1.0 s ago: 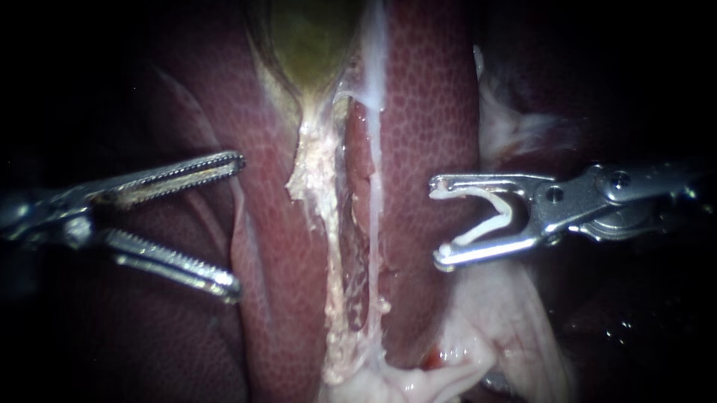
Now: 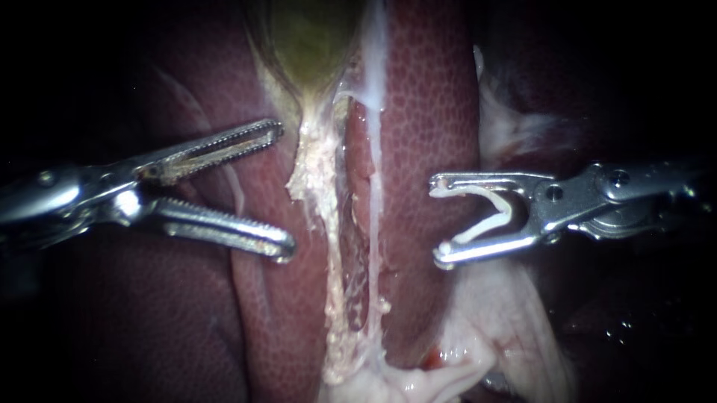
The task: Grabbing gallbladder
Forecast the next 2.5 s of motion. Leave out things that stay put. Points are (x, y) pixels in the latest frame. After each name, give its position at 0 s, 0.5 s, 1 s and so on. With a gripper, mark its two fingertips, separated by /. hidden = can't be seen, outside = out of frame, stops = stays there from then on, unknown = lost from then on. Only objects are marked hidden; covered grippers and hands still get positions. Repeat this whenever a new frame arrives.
green gallbladder with pale neck: (314, 74) (315, 73) (317, 72) (314, 72) (294, 72) (287, 69)
left gripper: (280, 129)/(292, 249) (311, 119)/(323, 203) (317, 149)/(319, 158) (303, 150)/(305, 159) (250, 125)/(252, 133) (236, 116)/(239, 124)

